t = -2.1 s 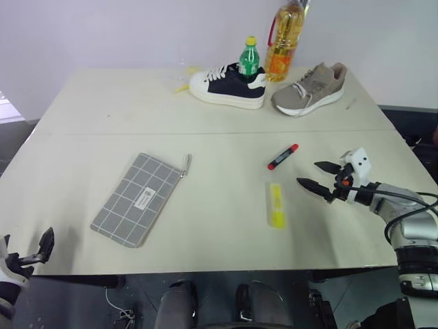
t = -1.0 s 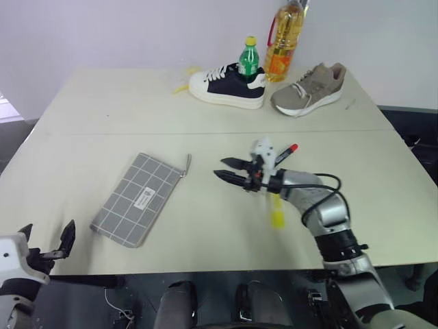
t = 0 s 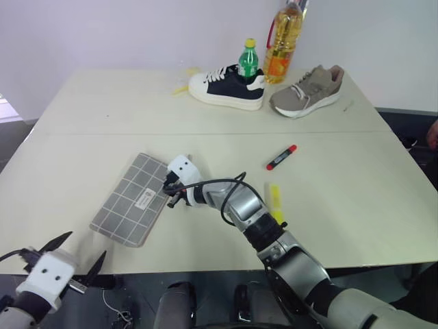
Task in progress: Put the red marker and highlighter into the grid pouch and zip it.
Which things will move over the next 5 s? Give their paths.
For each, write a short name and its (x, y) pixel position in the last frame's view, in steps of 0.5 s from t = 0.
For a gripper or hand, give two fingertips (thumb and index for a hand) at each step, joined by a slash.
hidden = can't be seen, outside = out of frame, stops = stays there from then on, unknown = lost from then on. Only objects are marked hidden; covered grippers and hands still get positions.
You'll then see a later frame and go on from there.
gray grid zipper pouch: (136, 200) (136, 200) (137, 200) (141, 197) (161, 187) (177, 185) (181, 181) (186, 174) (193, 173) (196, 170) (199, 165)
left gripper: (72, 232)/(106, 250) (100, 226)/(119, 244) (123, 223)/(129, 235) (140, 216)/(139, 221) (159, 202)/(156, 208) (171, 201)/(169, 206) (172, 195)/(170, 200) (178, 187)/(177, 193) (187, 184)/(186, 189) (189, 181)/(188, 187) (188, 178)/(188, 184)
right gripper: (165, 191)/(169, 181) (165, 191)/(169, 181) (165, 190)/(170, 181) (172, 183)/(178, 173) (200, 161)/(212, 143) (213, 172)/(222, 153) (218, 163)/(223, 154) (219, 161)/(222, 158) (221, 167)/(223, 164) (221, 167)/(225, 162) (221, 162)/(228, 152)
human hand: (430, 143)/(433, 149) (429, 141)/(433, 147) (428, 139)/(432, 145) (427, 137)/(430, 143) (425, 131)/(429, 138) (425, 130)/(429, 136) (423, 127)/(426, 134) (423, 127)/(427, 133) (426, 128)/(429, 134) (428, 130)/(431, 135) (429, 130)/(433, 136)

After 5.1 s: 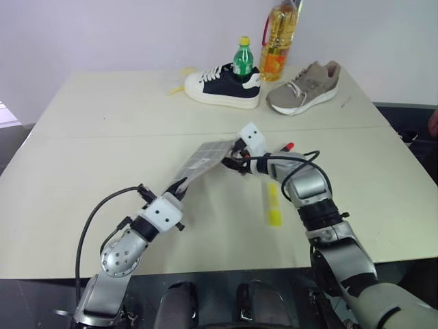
gray grid zipper pouch: (199, 164) (202, 163) (207, 164) (211, 165) (210, 166) (208, 171) (208, 175) (213, 178) (220, 180) stops
left gripper: (188, 177)/(188, 183) (189, 173)/(190, 179) (191, 170)/(193, 175) (192, 170)/(195, 174) (190, 172)/(194, 176) (189, 169)/(193, 173) (192, 171)/(196, 175) (198, 177)/(203, 180) (207, 182)/(212, 185) (214, 185)/(216, 189) (213, 185)/(214, 191)
right gripper: (221, 161)/(229, 150) (225, 160)/(228, 156) (224, 166)/(226, 163) (223, 170)/(225, 167) (222, 167)/(224, 165) (215, 170)/(217, 167) (206, 176)/(208, 173) (211, 178)/(213, 175) (223, 181)/(225, 178) (228, 185)/(229, 181) (220, 187)/(221, 183)

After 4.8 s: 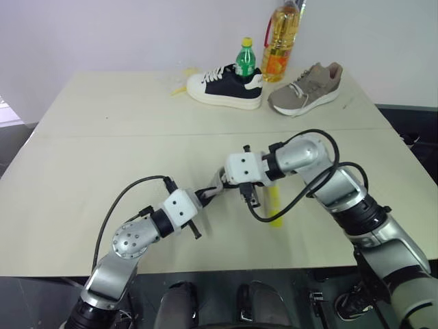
gray grid zipper pouch: (222, 180) (218, 180) (195, 171) (200, 170) (198, 167) (192, 158) (200, 171) (205, 172) (201, 170) (191, 166) (192, 163)
left gripper: (216, 187)/(218, 192) (208, 183)/(209, 188) (178, 165)/(181, 171) (181, 169)/(184, 173) (184, 170)/(185, 176) (186, 176)/(187, 182) (196, 187)/(196, 193) (200, 187)/(202, 193) (195, 184)/(196, 189) (183, 180)/(185, 185) (181, 177)/(184, 181)
right gripper: (222, 186)/(223, 182) (216, 188)/(218, 185) (209, 173)/(212, 162) (201, 173)/(210, 158) (204, 158)/(207, 155) (205, 152)/(207, 149) (211, 173)/(213, 169) (211, 185)/(212, 182) (219, 183)/(222, 175) (251, 160)/(258, 152) (267, 147)/(276, 154)

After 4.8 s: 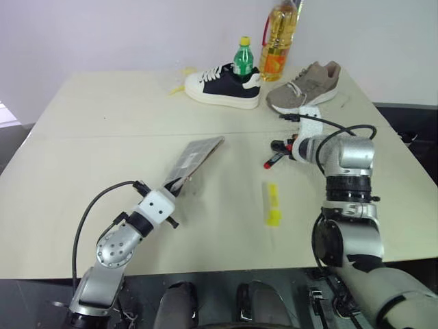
gray grid zipper pouch: (192, 163) (194, 162) (196, 160) (198, 161) (203, 165) (209, 169) (216, 164) (226, 161) (230, 162) (227, 162) (223, 162)
red and black marker: (279, 156) (263, 153) (246, 151) (235, 152) (234, 157) (229, 164) hidden hidden hidden hidden hidden
yellow highlighter: (274, 205) (274, 205) (274, 205) (274, 205) (274, 205) (274, 205) (274, 205) (274, 205) (276, 204) (270, 187) (262, 166)
left gripper: (181, 178)/(184, 182) (181, 176)/(184, 180) (181, 174)/(185, 178) (182, 174)/(186, 179) (187, 180)/(190, 184) (196, 184)/(198, 188) (199, 177)/(201, 181) (207, 173)/(208, 178) (211, 174)/(212, 179) (209, 175)/(211, 180) (207, 176)/(208, 181)
right gripper: (271, 146)/(281, 155) (261, 150)/(269, 153) (252, 153)/(256, 150) (245, 157)/(247, 150) (242, 160)/(242, 153) (234, 166)/(232, 158) (251, 168)/(257, 145) (268, 192)/(285, 171) (267, 202)/(282, 194) (262, 188)/(272, 180) (258, 170)/(262, 159)

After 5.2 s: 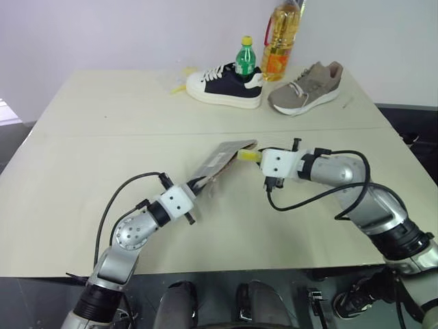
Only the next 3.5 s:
gray grid zipper pouch: (222, 162) (223, 163) (224, 163) (223, 156) (215, 142) (209, 146) (206, 164) (203, 179)
yellow highlighter: (259, 157) (251, 159) (244, 162) (237, 156) hidden hidden hidden hidden
left gripper: (206, 176)/(207, 181) (207, 177)/(209, 181) (208, 176)/(210, 181) (203, 165)/(206, 170) (198, 152)/(201, 156) (186, 156)/(192, 162) (162, 179)/(176, 188) (142, 197)/(164, 208)
right gripper: (257, 162)/(258, 150) (248, 166)/(248, 146) (239, 169)/(238, 141) (230, 154)/(234, 127) (212, 156)/(216, 146) (215, 160)/(219, 154) (240, 176)/(246, 162) (260, 189)/(268, 169)

